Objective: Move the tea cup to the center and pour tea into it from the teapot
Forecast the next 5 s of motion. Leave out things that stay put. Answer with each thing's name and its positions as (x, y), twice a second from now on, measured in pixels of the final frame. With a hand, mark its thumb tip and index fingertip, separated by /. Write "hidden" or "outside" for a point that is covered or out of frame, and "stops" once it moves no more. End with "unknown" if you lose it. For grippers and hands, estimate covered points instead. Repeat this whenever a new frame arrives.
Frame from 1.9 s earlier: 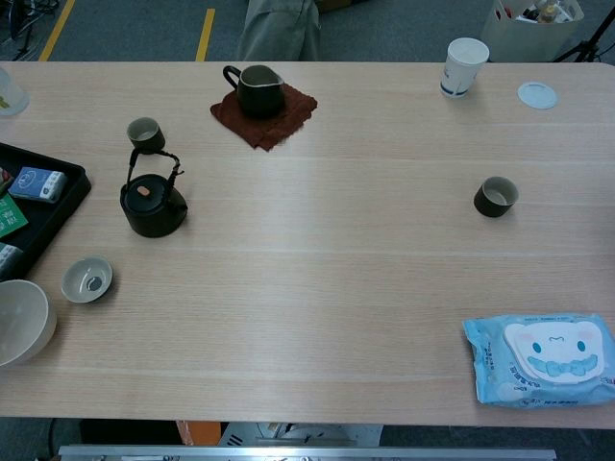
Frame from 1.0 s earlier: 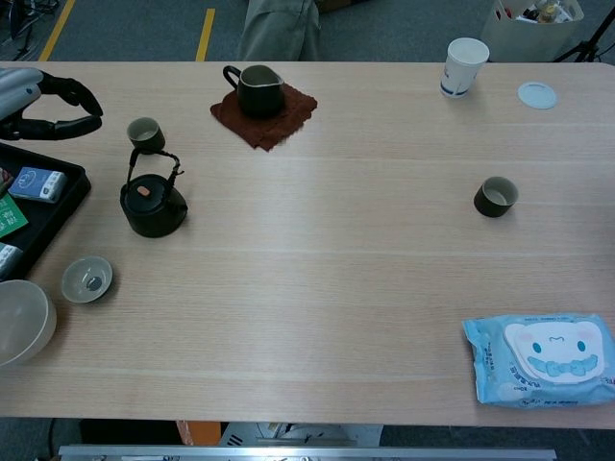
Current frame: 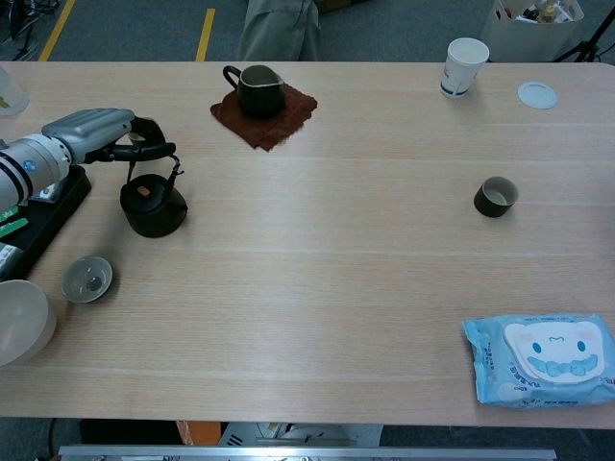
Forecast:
left robot hand: (173, 148)/(161, 146) (178, 148)/(165, 146) (142, 155)/(134, 152) (114, 206)/(136, 157) (114, 232)/(150, 161) (129, 229)/(161, 162) (120, 229)/(149, 176) (118, 239)/(145, 199) (120, 247)/(144, 209) (122, 255)/(142, 217) (124, 265)/(139, 231)

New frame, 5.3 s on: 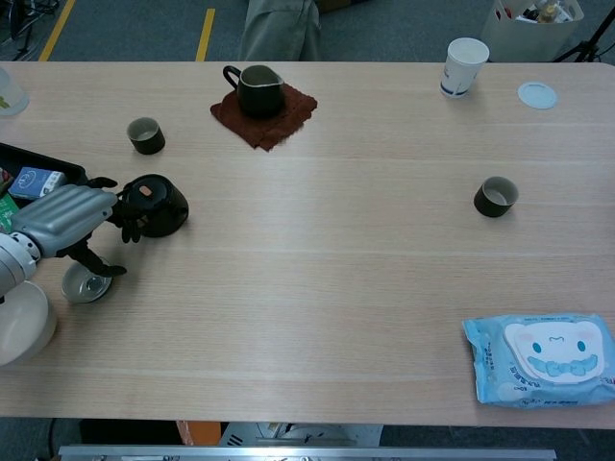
black teapot: (153, 206) (154, 208) (151, 215) (132, 198) (111, 176) (93, 159) (89, 155) stops
small dark tea cup: (496, 197) (496, 197) (496, 197) (496, 197) (496, 197) (496, 197) (496, 197) (496, 197) (494, 196) (479, 190) (416, 178)
left robot hand: (125, 271)/(136, 239) (150, 258)/(134, 237) (169, 212)/(141, 203) (141, 187)/(121, 171) (102, 169)/(94, 142) (80, 157)/(75, 127) (71, 151)/(67, 119) (66, 151)/(59, 118) (62, 153)/(54, 120) (58, 153)/(52, 121) (57, 149)/(50, 117)
right robot hand: outside outside outside outside outside outside (574, 191)/(544, 139) (529, 206)/(499, 162) (509, 210)/(482, 174) (488, 204)/(465, 176) (425, 192)/(400, 163)

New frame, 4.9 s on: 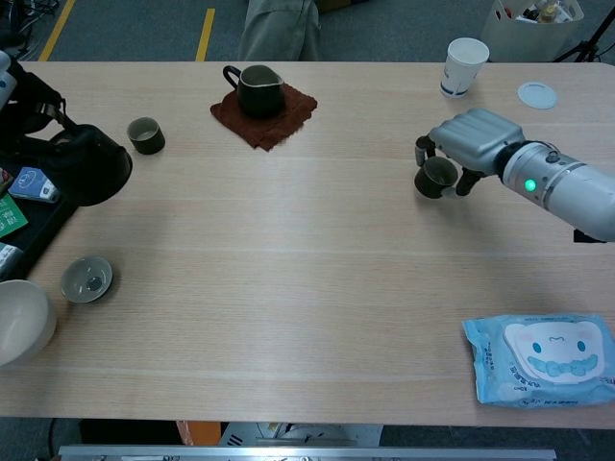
black teapot: (86, 159) (83, 156) (78, 153) (64, 154) (59, 156) (59, 158) (62, 157) (73, 158) (89, 157) (114, 161) (139, 170)
small dark tea cup: (436, 178) (334, 179) (280, 191) (251, 214) (247, 223) stops
left robot hand: (58, 150)/(51, 118) (53, 146)/(46, 113) (45, 142)/(38, 109) (31, 142)/(24, 109) (23, 144)/(17, 110) (23, 146)/(17, 113) (28, 146)/(22, 113) (41, 148)/(35, 114) (60, 147)/(54, 116) (91, 154)/(86, 122) (124, 166)/(121, 134)
right robot hand: (445, 192)/(421, 163) (344, 193)/(318, 164) (288, 204)/(263, 179) (260, 227)/(235, 205) (258, 236)/(232, 213) (261, 237)/(222, 213) (269, 214)/(212, 176) (299, 163)/(238, 112) (415, 111)/(368, 43) (537, 97)/(507, 15) (607, 103)/(587, 12)

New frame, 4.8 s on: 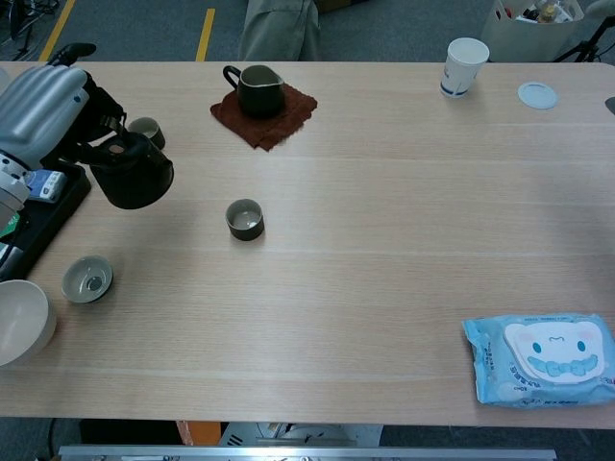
black teapot: (132, 166) (151, 177) (168, 185) (185, 187) (189, 179) (195, 187) (198, 185) (196, 184) (195, 182) (197, 181) (195, 177)
left robot hand: (113, 159)/(109, 128) (140, 175)/(139, 144) (161, 184)/(163, 156) (181, 187)/(187, 159) (186, 180)/(194, 154) (193, 188)/(204, 164) (197, 189)/(209, 165) (196, 188)/(209, 167) (195, 188)/(209, 168) (197, 186)/(211, 167) (195, 182)/(209, 163)

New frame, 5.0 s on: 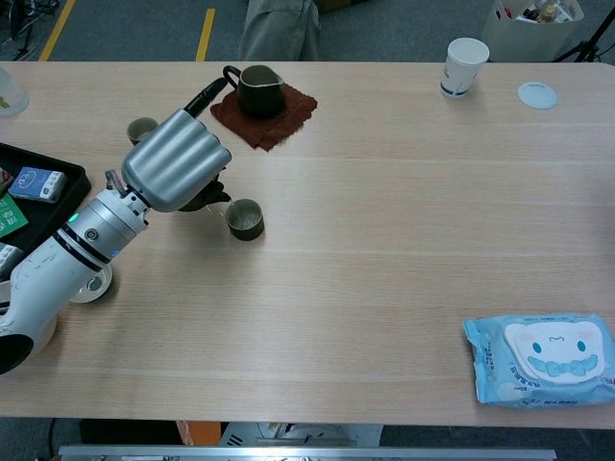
black teapot: (195, 177) (192, 173) (194, 174) (194, 170) (156, 161) (144, 179) (144, 185) (142, 187) (144, 188) (151, 188) (151, 188)
left robot hand: (195, 182)/(209, 163) (192, 179)/(207, 159) (193, 178)/(206, 156) (191, 170)/(200, 144) (147, 158)/(148, 129) (135, 174)/(135, 147) (137, 181)/(135, 155) (137, 184)/(136, 159) (137, 181)/(143, 159) (164, 163)/(157, 148) (112, 131)/(107, 103)

